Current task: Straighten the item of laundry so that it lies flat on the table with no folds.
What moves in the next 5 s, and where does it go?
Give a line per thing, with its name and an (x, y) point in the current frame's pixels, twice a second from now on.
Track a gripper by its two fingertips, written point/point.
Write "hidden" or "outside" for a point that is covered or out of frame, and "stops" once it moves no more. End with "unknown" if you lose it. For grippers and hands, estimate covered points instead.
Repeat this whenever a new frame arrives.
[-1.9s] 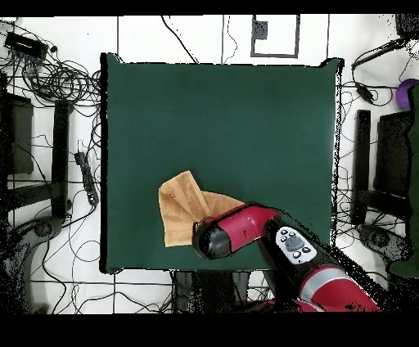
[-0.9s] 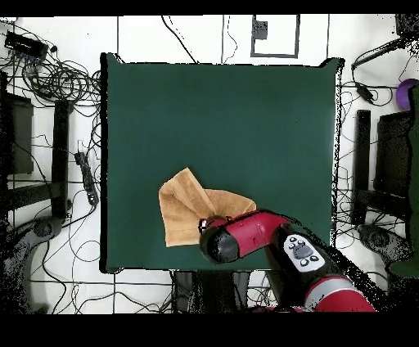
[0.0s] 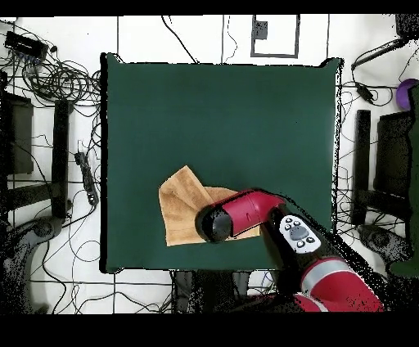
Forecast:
tan towel: (206, 210) (206, 210) (205, 202) (205, 198) (207, 190) (208, 184) stops
gripper: (216, 216)/(216, 216) (216, 216)/(216, 216) (215, 205)/(216, 205) (217, 185)/(217, 185) (221, 168)/(222, 168) (220, 159)/(222, 159) (207, 148)/(220, 149) (207, 135)/(220, 136) (211, 129)/(225, 130) (229, 151)/(243, 155) (263, 176)/(273, 185)

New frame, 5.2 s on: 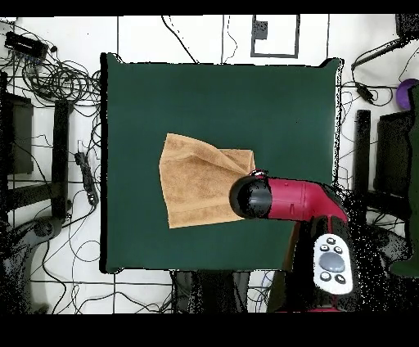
gripper: (267, 181)/(275, 192) (257, 185)/(263, 197) (255, 188)/(261, 200) (258, 189)/(264, 201) (257, 182)/(262, 194) (247, 171)/(252, 183) (247, 176)/(251, 187) (248, 176)/(252, 187) (247, 174)/(251, 186) (246, 167)/(250, 180) (247, 166)/(251, 178)

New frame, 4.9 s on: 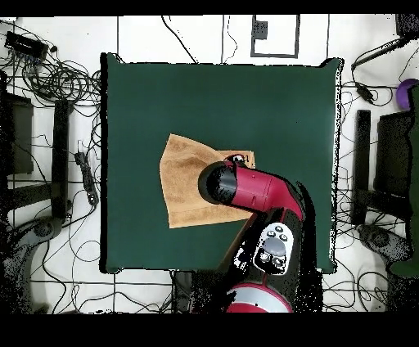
gripper: (247, 165)/(251, 178) (246, 167)/(251, 179) (246, 164)/(249, 176) (246, 162)/(249, 174) (243, 167)/(247, 179) (239, 175)/(242, 187) (237, 183)/(239, 196) (241, 184)/(243, 196) (240, 184)/(242, 196) (240, 184)/(242, 195) (235, 184)/(238, 196)

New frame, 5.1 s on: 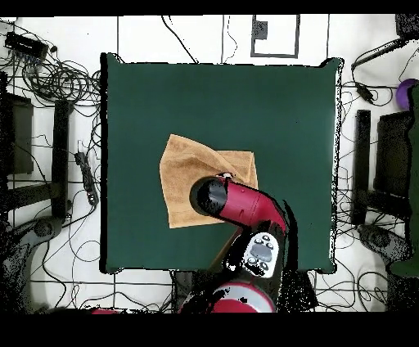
gripper: (234, 185)/(236, 197) (236, 180)/(239, 193) (251, 163)/(254, 176) (261, 158)/(265, 170) (253, 159)/(256, 172) (226, 161)/(229, 174) (236, 171)/(238, 183) (250, 175)/(252, 187) (248, 170)/(250, 182) (248, 170)/(250, 182) (249, 175)/(249, 175)

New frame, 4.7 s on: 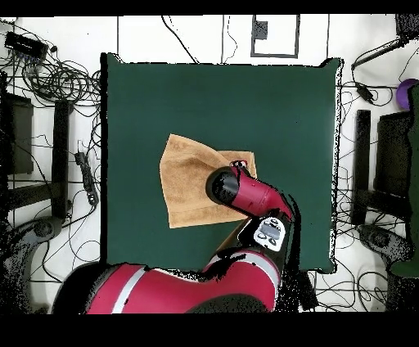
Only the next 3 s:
tan towel: (208, 183) (208, 183) (208, 182) (208, 179) (211, 174) (212, 168) (212, 165)
gripper: (249, 173)/(250, 179) (248, 175)/(248, 175) (246, 170)/(246, 170) (247, 152)/(247, 152) (254, 126)/(254, 126) (250, 110)/(250, 110) (239, 93)/(243, 105)

